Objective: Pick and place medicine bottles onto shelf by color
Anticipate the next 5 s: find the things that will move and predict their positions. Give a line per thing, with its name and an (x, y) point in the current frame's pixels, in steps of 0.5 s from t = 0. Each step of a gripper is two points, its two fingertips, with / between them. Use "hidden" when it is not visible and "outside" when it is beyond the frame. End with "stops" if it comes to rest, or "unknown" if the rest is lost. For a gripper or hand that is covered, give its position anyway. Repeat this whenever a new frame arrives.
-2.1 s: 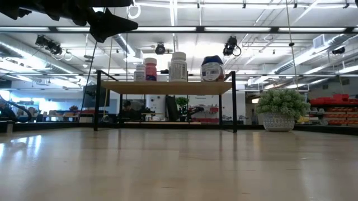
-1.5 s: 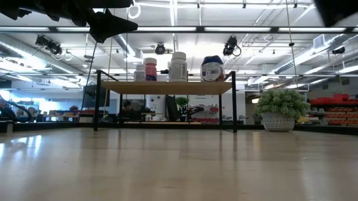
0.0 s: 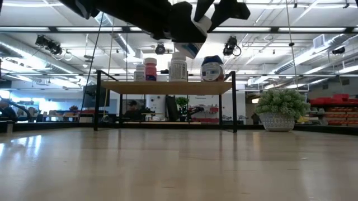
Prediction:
white medicine bottle with blue label: (193, 37) (193, 36) (180, 45) (148, 41) (128, 51) (124, 60) (123, 66) stops
robot's left gripper: (189, 37)/(204, 39) (190, 41)/(200, 42) (178, 48)/(185, 52) (149, 43)/(157, 44) (121, 50)/(129, 50) (124, 61)/(132, 60) (121, 71)/(130, 69) (121, 72)/(132, 70) (119, 72)/(129, 71) (122, 71)/(132, 69) (121, 69)/(131, 68)
robot's right gripper: (196, 22)/(206, 32) (197, 22)/(207, 32) (217, 20)/(227, 34) (232, 5)/(239, 18) (231, 12)/(240, 22) (233, 50)/(242, 54) (234, 49)/(243, 54) (234, 48)/(243, 53) stops

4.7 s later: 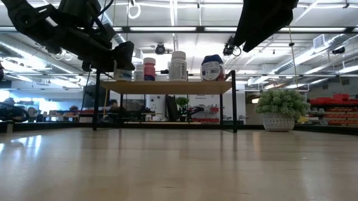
robot's left gripper: (123, 70)/(134, 68) (121, 68)/(130, 66) (125, 61)/(133, 59) (123, 67)/(133, 66) (124, 66)/(135, 65) (118, 53)/(130, 52) (121, 46)/(131, 46) (138, 43)/(138, 37) (104, 32)/(104, 32) (98, 31)/(98, 31) (89, 37)/(89, 36)
robot's right gripper: (236, 47)/(245, 53) (237, 46)/(245, 52) (238, 45)/(247, 51) (238, 45)/(247, 51) (239, 45)/(247, 51) (241, 41)/(249, 48) (240, 40)/(249, 47) (222, 59)/(229, 61) (244, 58)/(244, 58) (253, 60)/(253, 60) (259, 58)/(259, 58)

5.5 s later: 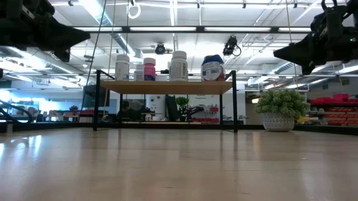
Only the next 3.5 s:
robot's left gripper: (89, 35)/(89, 35) (91, 42)/(91, 42) (92, 45)/(91, 44) stops
robot's right gripper: (272, 56)/(272, 56) (272, 58)/(272, 59) (277, 18)/(277, 18) outside stops

